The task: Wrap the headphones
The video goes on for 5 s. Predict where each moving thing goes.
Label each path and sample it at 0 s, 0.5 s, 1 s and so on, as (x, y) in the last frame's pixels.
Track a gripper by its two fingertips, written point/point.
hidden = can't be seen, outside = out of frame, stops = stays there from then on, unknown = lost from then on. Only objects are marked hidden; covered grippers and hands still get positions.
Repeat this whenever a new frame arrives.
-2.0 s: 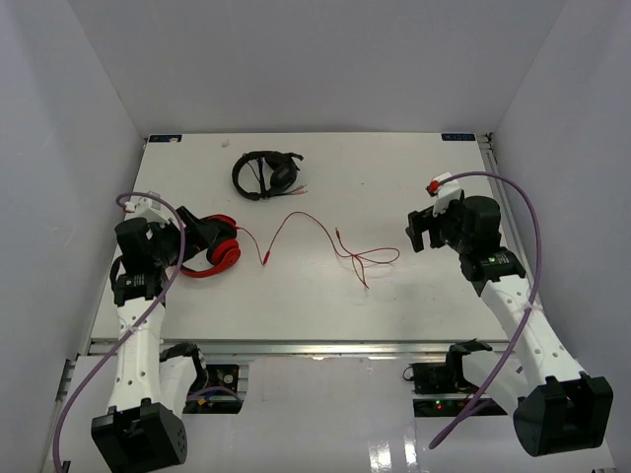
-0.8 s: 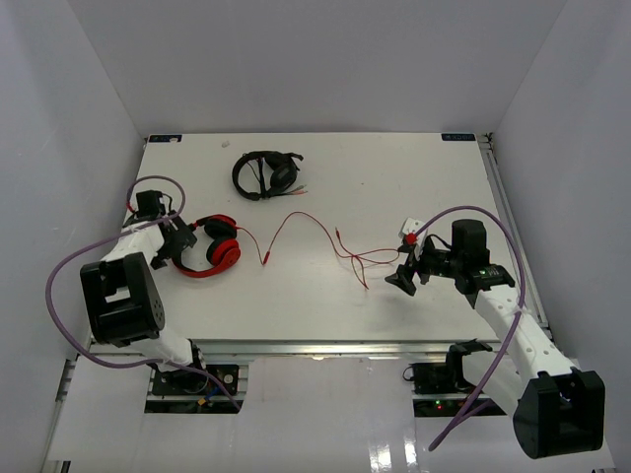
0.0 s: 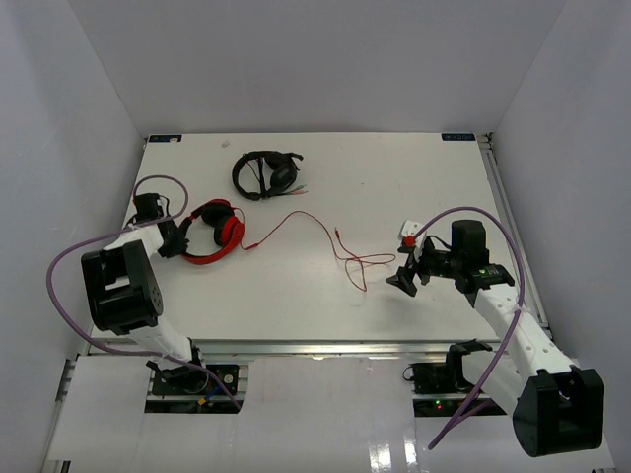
red headphones: (212, 232) (246, 226) (274, 223) (282, 209) (278, 198) (278, 197) (277, 200) (277, 200) (276, 194) (269, 172) (247, 143)
red headphone cable: (321, 246) (332, 255) (330, 263) (335, 265) (336, 269) (336, 278) (335, 276) (335, 276) (335, 274) (335, 261) (336, 236)
robot's left gripper: (182, 251)/(186, 249) (214, 236)/(217, 235) (252, 227)/(255, 226) (259, 199)/(261, 199) (259, 191)/(260, 191) (258, 191)/(260, 191) (257, 193)/(259, 193) (256, 192)/(258, 192) (254, 188)/(257, 188) (242, 166)/(245, 165) (207, 156)/(210, 154)
robot's right gripper: (385, 280)/(396, 251) (380, 294)/(378, 260) (343, 262)/(339, 228) (321, 291)/(306, 259) (306, 285)/(296, 254) (298, 321)/(283, 289) (311, 272)/(312, 240) (315, 319)/(300, 289) (302, 329)/(288, 304) (300, 317)/(300, 316) (344, 262)/(344, 262)

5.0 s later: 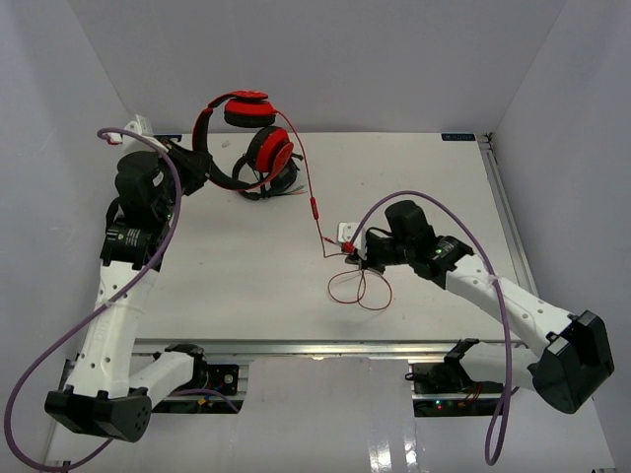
red headphones: (246, 141) (248, 213) (284, 254) (292, 261) (282, 219) (269, 189) (269, 167) (268, 156) (263, 145) (259, 137) (260, 136)
red headphone cable: (336, 235) (342, 248) (350, 236) (352, 236) (353, 235) (348, 236) (342, 235) (338, 231) (336, 228) stops
robot's left gripper: (207, 156)/(210, 154) (205, 214)/(209, 213) (252, 238)/(256, 239) (258, 252)/(262, 253) (234, 223)/(239, 221) (228, 214)/(231, 211) (238, 197)/(240, 193) (240, 190)/(242, 186) (240, 185)/(242, 180) (236, 179)/(237, 174) (243, 179)/(244, 174)
robot's right gripper: (344, 262)/(344, 261) (367, 204)/(367, 204) (343, 176)/(343, 175) (349, 165)/(349, 164) (357, 188)/(357, 187) (347, 218)/(347, 217) (338, 257)/(338, 256) (333, 280)/(333, 280) (332, 282)/(332, 281) (332, 284)/(332, 284) (328, 288)/(328, 287)

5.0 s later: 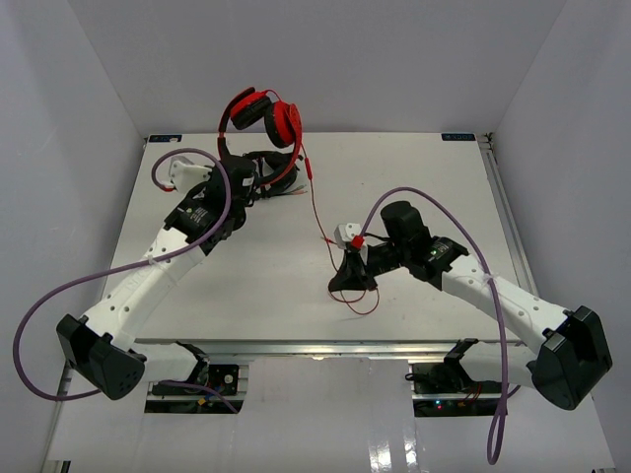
red headphones: (260, 136) (270, 131) (269, 136) (290, 172) (309, 211) (314, 245) (312, 283) (311, 299) (311, 305) (309, 302) (305, 294)
red headphone cable: (332, 225) (334, 224) (337, 242) (342, 257) (345, 271) (347, 279) (349, 278) (349, 273) (349, 267) stops
robot's left gripper: (243, 178)/(244, 173) (250, 170)/(252, 166) (247, 166)/(248, 162) (266, 177)/(268, 175) (280, 198)/(283, 198) (290, 221)/(292, 223) (293, 249)/(295, 252) (291, 269)/(293, 272) (290, 277)/(292, 280) (281, 278)/(284, 281) (276, 267)/(279, 270)
robot's right gripper: (327, 289)/(327, 288) (324, 293)/(324, 292) (327, 292)/(327, 291) (331, 284)/(331, 284) (339, 271)/(339, 270) (343, 257)/(343, 257) (348, 247)/(348, 246) (348, 228)/(348, 228) (348, 226)/(348, 226) (351, 232)/(351, 231) (349, 236)/(349, 235)

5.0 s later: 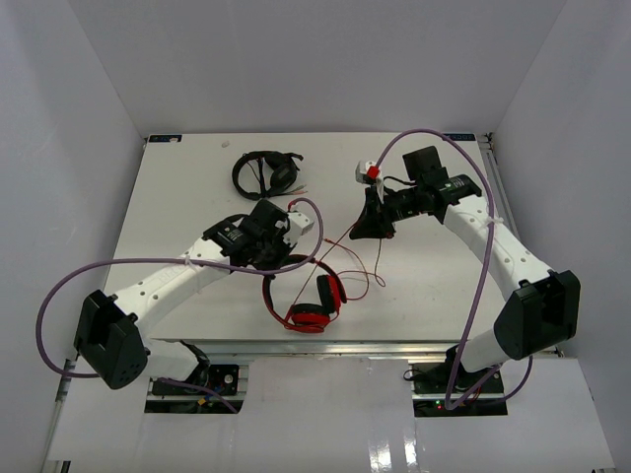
red headphones: (305, 294) (309, 287) (314, 286) (319, 281) (327, 255) (328, 228) (333, 194) (323, 171) (316, 162) (311, 161) (306, 163)
red headphone cable: (345, 269) (344, 269) (344, 270) (345, 269) (346, 264) (347, 252) (344, 234) (334, 225) (328, 221) (324, 220) (320, 219)
robot's left gripper: (276, 267)/(279, 270) (278, 263)/(282, 266) (283, 263)/(286, 265) (289, 262)/(292, 265) (290, 236)/(294, 238) (290, 208)/(294, 209) (289, 188)/(293, 188) (277, 168)/(281, 167) (271, 170)/(275, 169) (272, 173)/(276, 171) (273, 182)/(276, 180)
robot's right gripper: (349, 236)/(349, 235) (333, 238)/(333, 238) (327, 240)/(327, 240) (325, 240)/(325, 239) (324, 251)/(324, 250) (326, 256)/(326, 255) (326, 253)/(326, 252) (327, 255)/(327, 253) (329, 253)/(329, 253) (334, 243)/(334, 242) (338, 232)/(338, 232)

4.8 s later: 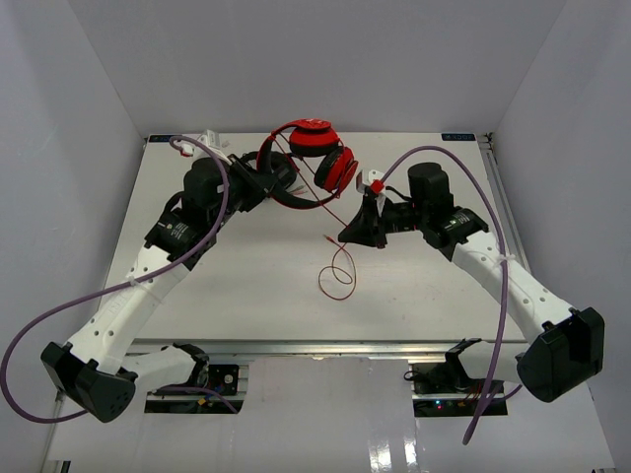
red headphones: (308, 163) (304, 163) (297, 161) (291, 152) (292, 146) (296, 152) (298, 148) (298, 146) (297, 145) (296, 146) (283, 155)
red headphone cable: (321, 220) (318, 217) (317, 214) (312, 205) (300, 206) (302, 212) (301, 197) (298, 193) (297, 191) (302, 196) (314, 196)
robot's left gripper: (270, 179)/(273, 176) (273, 186)/(276, 184) (274, 195)/(276, 193) (275, 191)/(276, 188) (284, 184)/(285, 181) (285, 190)/(286, 186) (286, 185)/(287, 182) (285, 184)/(286, 181) (285, 185)/(286, 181) (282, 183)/(284, 180) (262, 188)/(264, 185)
robot's right gripper: (338, 238)/(338, 238) (335, 226)/(335, 225) (330, 213)/(330, 212) (329, 197)/(330, 196) (327, 196)/(329, 194) (328, 212)/(334, 200) (308, 267)/(308, 238) (299, 270)/(295, 238) (287, 261)/(287, 234) (295, 253)/(295, 253) (334, 242)/(334, 241)

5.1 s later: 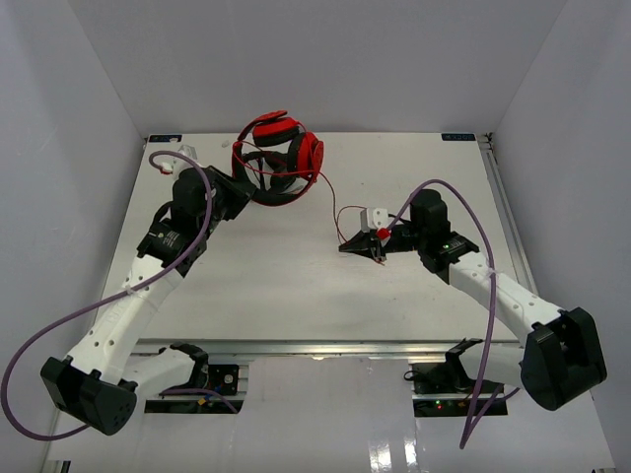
red headphones: (279, 158) (248, 151) (266, 162) (299, 204) (314, 262) (315, 264) (304, 296) (301, 305) stops
red headphone cable: (317, 195) (301, 206) (311, 203) (343, 212) (353, 228) (355, 223) (354, 215) (361, 216) (369, 218) (377, 198) (387, 178)
robot's left gripper: (250, 187)/(253, 184) (220, 181)/(222, 178) (232, 185)/(235, 183) (262, 203)/(265, 203) (285, 243)/(287, 245) (281, 243)/(283, 247) (283, 256)/(286, 259) (281, 273)/(283, 277) stops
robot's right gripper: (338, 248)/(338, 248) (351, 263)/(351, 262) (372, 239)/(372, 239) (370, 195)/(370, 194) (371, 176)/(371, 175) (375, 165)/(376, 165) (382, 153)/(382, 152) (386, 142)/(386, 142) (391, 127)/(391, 127) (406, 89)/(406, 89) (426, 55)/(426, 54)

